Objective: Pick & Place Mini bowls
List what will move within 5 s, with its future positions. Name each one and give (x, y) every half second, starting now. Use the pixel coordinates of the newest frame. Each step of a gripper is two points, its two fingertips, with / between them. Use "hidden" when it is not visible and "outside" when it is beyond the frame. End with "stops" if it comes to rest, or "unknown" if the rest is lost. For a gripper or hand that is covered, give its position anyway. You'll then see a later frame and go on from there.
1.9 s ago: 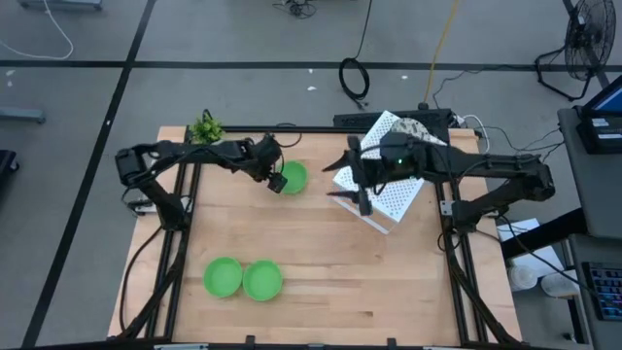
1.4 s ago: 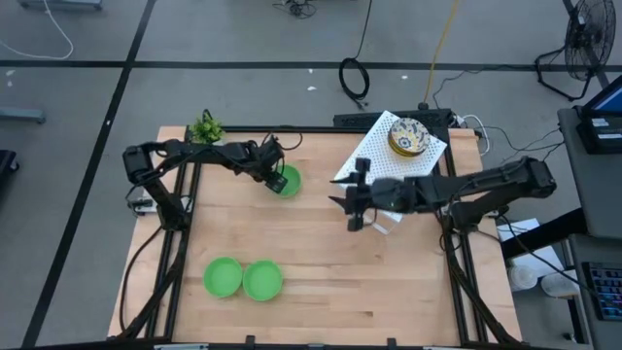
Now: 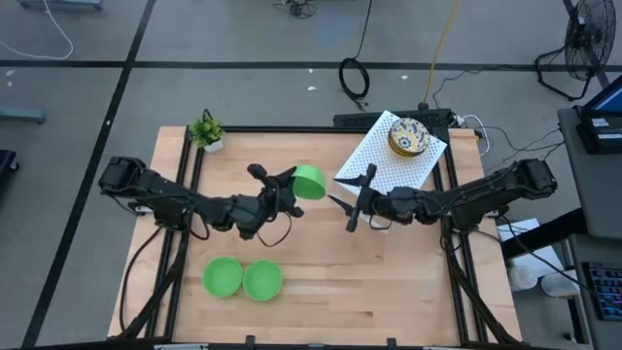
green mini bowl: (308, 182) (310, 178) (310, 172) (324, 167) (353, 152) (368, 152) (369, 175) (381, 175) stops
robot's left gripper: (296, 166)/(296, 166) (298, 163)/(298, 163) (298, 165)/(298, 166) (306, 171)/(312, 179) (313, 182)/(318, 192) (312, 174)/(318, 185) (312, 174)/(318, 184) (312, 174)/(318, 184) (312, 174)/(318, 184) (312, 174)/(318, 184) (296, 183)/(300, 192)
robot's right gripper: (328, 195)/(333, 181) (322, 190)/(330, 173) (322, 169)/(330, 159) (337, 155)/(337, 155) (372, 142)/(372, 142) (370, 140)/(370, 140) (382, 153)/(382, 153) (387, 160)/(387, 160) (387, 161)/(389, 159) (381, 144)/(386, 136) (352, 187)/(353, 178)

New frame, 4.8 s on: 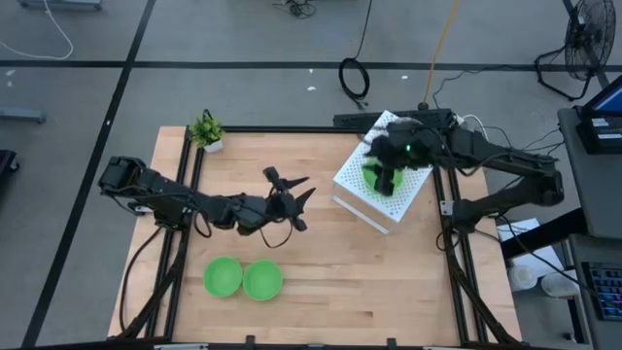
green mini bowl: (262, 280) (262, 280) (262, 279) (261, 274) (260, 251) (262, 231) (273, 218) (281, 207) (269, 201) (258, 186) (258, 175)
robot's left gripper: (310, 177)/(315, 187) (276, 228)/(278, 238) (254, 246)/(256, 256) (254, 252)/(255, 261) (252, 220)/(255, 225) (255, 216)/(258, 221) (265, 209)/(265, 209) (276, 190)/(276, 190) (257, 183)/(257, 184) (242, 172)/(242, 172) (243, 168)/(243, 168)
robot's right gripper: (362, 166)/(365, 156) (338, 213)/(336, 202) (338, 233)/(336, 223) (340, 239)/(337, 228) (340, 239)/(337, 228) (341, 239)/(338, 229) (341, 239)/(338, 229) (341, 239)/(338, 229) (353, 233)/(351, 223) (359, 225)/(359, 215) (353, 224)/(352, 213)

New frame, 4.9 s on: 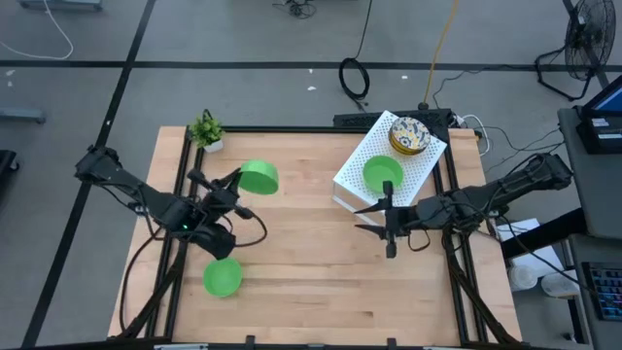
green mini bowl: (259, 177) (257, 167) (221, 146) (243, 188) (263, 201) (253, 142) (234, 131) (243, 136) (244, 137) (251, 145) (259, 153)
robot's left gripper: (242, 168)/(242, 168) (242, 161)/(242, 161) (202, 135)/(202, 135) (232, 177)/(232, 177) (258, 181)/(258, 181) (240, 131)/(240, 131) (219, 125)/(219, 125) (228, 130)/(228, 130) (229, 130)/(229, 130) (236, 137)/(236, 137) (242, 144)/(242, 144)
robot's right gripper: (355, 224)/(354, 213) (350, 222)/(350, 211) (349, 221)/(349, 211) (349, 221)/(349, 211) (349, 221)/(349, 211) (339, 222)/(338, 212) (318, 210)/(320, 199) (319, 187)/(323, 177) (316, 184)/(320, 176) (302, 180)/(306, 171) (296, 181)/(304, 165)

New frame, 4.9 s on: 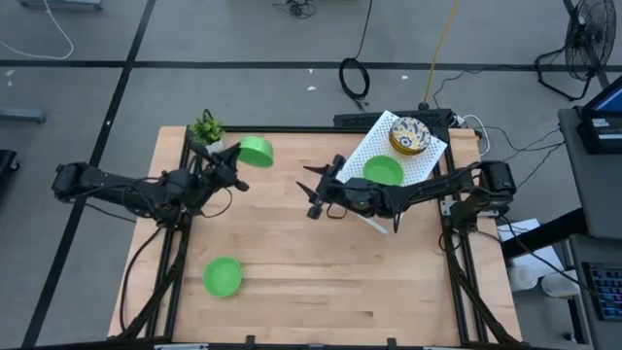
green mini bowl: (256, 152) (273, 161) (285, 165) (288, 167) (288, 168) (289, 166) (291, 165) (290, 168) (290, 169) (289, 173) (289, 180)
robot's left gripper: (241, 143)/(241, 143) (258, 152)/(258, 152) (272, 155)/(272, 155) (275, 164)/(275, 164) (274, 163)/(274, 163) (275, 163)/(276, 165) (279, 167)/(281, 169) (275, 164)/(282, 171) (268, 159)/(280, 171) (272, 164)/(283, 176) (284, 194)/(288, 210)
robot's right gripper: (297, 180)/(303, 167) (294, 180)/(304, 162) (295, 179)/(304, 162) (297, 173)/(307, 158) (298, 170)/(306, 158) (302, 163)/(304, 161) stops

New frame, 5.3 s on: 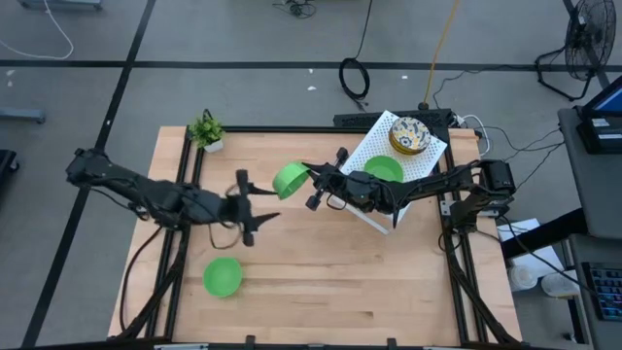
green mini bowl: (291, 180) (291, 180) (291, 180) (292, 179) (314, 170) (350, 156) (374, 154) (381, 171) (382, 175) stops
robot's left gripper: (280, 194)/(282, 212) (244, 187)/(242, 205) (229, 171)/(230, 188) (238, 178)/(238, 194) (238, 178)/(238, 194) (238, 178)/(238, 194) (237, 172)/(239, 188) stops
robot's right gripper: (302, 165)/(302, 165) (302, 164)/(302, 164) (302, 164)/(302, 164) (302, 166)/(302, 166) (316, 154)/(316, 154) (359, 143)/(359, 143) (391, 141)/(391, 141) (390, 159)/(390, 159) (393, 154)/(393, 154) (395, 167)/(395, 167) (392, 166)/(394, 164)

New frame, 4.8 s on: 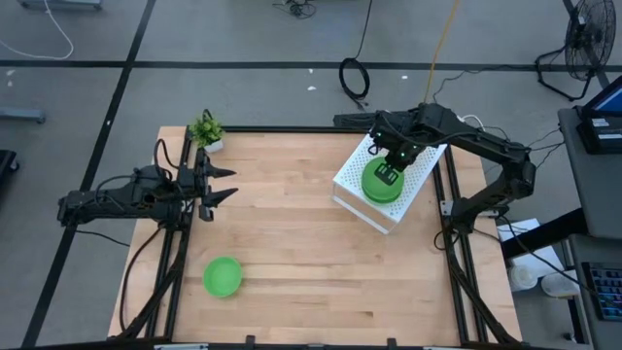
robot's right gripper: (394, 166)/(394, 165) (391, 168)/(395, 162) (385, 160)/(390, 154) (374, 165)/(374, 165) (377, 167)/(377, 167) (379, 178)/(379, 178) (387, 173)/(387, 173) (391, 182)/(391, 182) (387, 180)/(387, 180) (375, 178)/(375, 178) (354, 179)/(354, 179)

